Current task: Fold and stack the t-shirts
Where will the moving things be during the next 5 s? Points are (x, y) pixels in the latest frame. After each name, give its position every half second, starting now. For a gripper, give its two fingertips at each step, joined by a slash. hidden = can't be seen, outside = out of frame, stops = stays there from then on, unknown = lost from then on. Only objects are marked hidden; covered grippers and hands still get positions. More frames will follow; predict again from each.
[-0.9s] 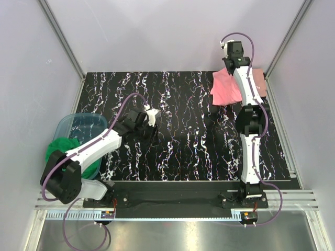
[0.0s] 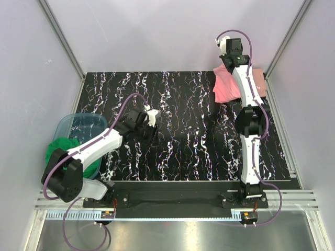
pink t-shirt: (230, 84) (234, 80) (234, 79) (237, 80) (239, 83) (240, 83) (241, 83) (242, 82) (243, 82) (245, 81) (247, 81)
robot's left gripper: (154, 142)/(159, 144) (155, 142)/(159, 144) (155, 142)/(159, 144) (155, 143)/(159, 144) (155, 144)/(160, 145) (155, 146)/(159, 147) (155, 147)/(160, 148) (156, 145)/(161, 147) (157, 144)/(162, 146) (158, 144)/(163, 145) (161, 145)/(166, 147)
robot's right gripper: (234, 65)/(234, 65) (237, 60)/(237, 60) (238, 59)/(238, 59) (244, 61)/(244, 61) (243, 65)/(243, 65) (249, 66)/(249, 66) (250, 66)/(250, 66) (253, 67)/(253, 67) (256, 68)/(256, 68) (262, 69)/(262, 69) (261, 68)/(274, 69)

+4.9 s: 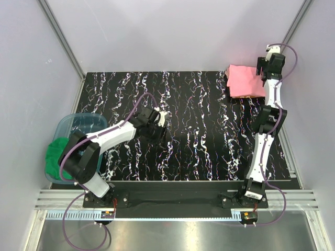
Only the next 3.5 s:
robot's left gripper: (161, 145)/(166, 147) (163, 138)/(168, 139) (162, 136)/(167, 137) (158, 136)/(163, 137) (152, 133)/(157, 135) (144, 131)/(154, 133) (139, 143)/(151, 139) (138, 148)/(147, 143)
robot's right gripper: (260, 68)/(274, 68) (260, 75)/(270, 78) (262, 85)/(266, 86) (265, 94)/(268, 95) (263, 99)/(266, 101) (250, 103)/(254, 106) (216, 130)/(223, 139) (213, 140)/(221, 151)

